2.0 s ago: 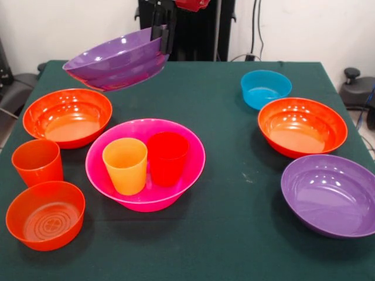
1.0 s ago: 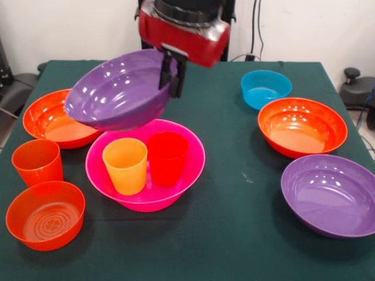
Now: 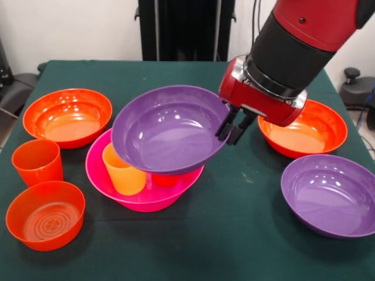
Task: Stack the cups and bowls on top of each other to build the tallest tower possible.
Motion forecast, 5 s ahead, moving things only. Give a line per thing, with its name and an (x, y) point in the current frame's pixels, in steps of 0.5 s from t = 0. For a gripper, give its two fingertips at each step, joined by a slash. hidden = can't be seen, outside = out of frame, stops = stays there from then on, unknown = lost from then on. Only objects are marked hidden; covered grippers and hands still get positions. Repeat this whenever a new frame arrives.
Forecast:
purple bowl: (171, 130) (164, 116) (162, 95) (164, 85) (163, 85) (152, 101) (148, 106) (146, 116) (143, 130) (134, 142) (126, 141)
gripper: (226, 145)/(226, 145) (221, 137)/(221, 137) (221, 119)/(221, 119) (219, 107)/(219, 107) (218, 108)/(218, 108) (203, 123)/(203, 123) (198, 126)/(198, 126) (198, 135)/(198, 135) (196, 147)/(196, 147) (185, 159)/(185, 159) (178, 156)/(178, 156)

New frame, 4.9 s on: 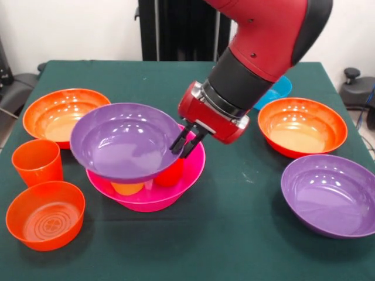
purple bowl: (127, 143) (122, 136) (127, 139) (131, 141) (131, 141) (132, 140) (132, 139) (133, 138) (137, 135) (139, 133) (139, 129)
yellow cup: (125, 166) (124, 165) (126, 166) (128, 167) (128, 167) (128, 167) (129, 167) (131, 167) (134, 166) (136, 165) (136, 163)
red cup: (167, 159) (166, 158) (167, 159) (169, 160) (169, 160) (170, 160) (170, 160) (171, 160) (174, 159) stops
gripper: (179, 157)/(179, 157) (171, 150)/(171, 150) (177, 152)/(177, 152) (182, 153)/(182, 153) (182, 153)/(182, 153) (183, 151)/(183, 151) (183, 150)/(183, 150) (183, 149)/(183, 149) (187, 148)/(187, 148) (188, 145)/(188, 145) (187, 142)/(187, 142)

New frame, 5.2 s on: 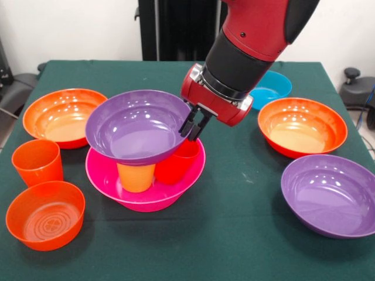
purple bowl: (139, 128) (139, 127) (139, 127) (139, 126) (137, 124) (133, 123) (130, 120) (134, 114) (139, 113) (145, 115) (147, 117)
yellow cup: (136, 163) (136, 163) (136, 163) (136, 162) (134, 162) (131, 162) (123, 166) stops
red cup: (176, 157) (176, 157) (176, 157) (176, 157) (175, 157) (172, 158) (166, 160) stops
gripper: (187, 140)/(187, 140) (187, 140)/(187, 140) (187, 140)/(187, 140) (187, 140)/(187, 140) (183, 138)/(183, 138) (179, 137)/(179, 137) (175, 136)/(175, 136) (178, 130)/(178, 130) (183, 129)/(183, 129) (189, 131)/(189, 131) (191, 132)/(191, 132)

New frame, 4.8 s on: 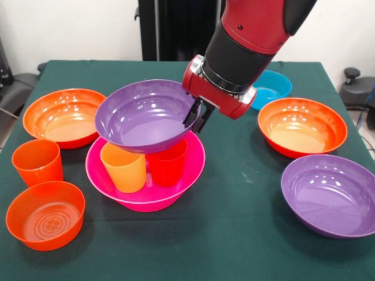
purple bowl: (147, 117) (147, 117) (147, 118) (144, 119) (144, 124) (145, 127) stops
gripper: (191, 132)/(191, 132) (191, 133)/(191, 133) (191, 133)/(191, 133) (188, 134)/(188, 134) (190, 138)/(181, 132) (196, 142)/(175, 128) (196, 140)/(175, 127) (198, 137)/(176, 123) (202, 128)/(178, 113) (219, 108)/(191, 94) (236, 77)/(209, 65)

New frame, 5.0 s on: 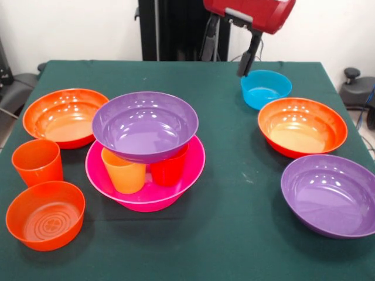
gripper: (236, 77)/(209, 65) (248, 70)/(223, 61) (262, 87)/(239, 80) (278, 93)/(256, 87) (291, 91)/(269, 85) (301, 94)/(280, 89) (295, 107)/(275, 102) (278, 103)/(261, 97) (281, 100)/(264, 94) (287, 97)/(269, 91) (286, 86)/(268, 80)

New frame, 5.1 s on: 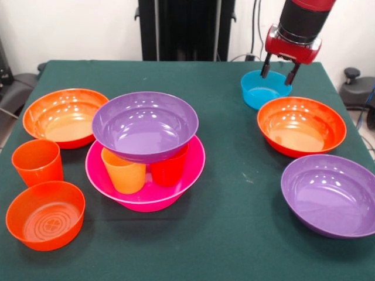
small blue bowl: (266, 90) (266, 90) (266, 90) (265, 90) (263, 82) (256, 78) (255, 75) (252, 76) (247, 79) (246, 79) (243, 80)
gripper: (285, 85)/(267, 79) (292, 90)/(274, 85) (303, 90)/(285, 87) (293, 88)/(276, 83) (285, 91)/(269, 86) (275, 95)/(259, 91) (279, 97)/(263, 92) (283, 94)/(266, 90) (271, 91)/(255, 85) (258, 93)/(242, 87) (251, 97)/(235, 91)

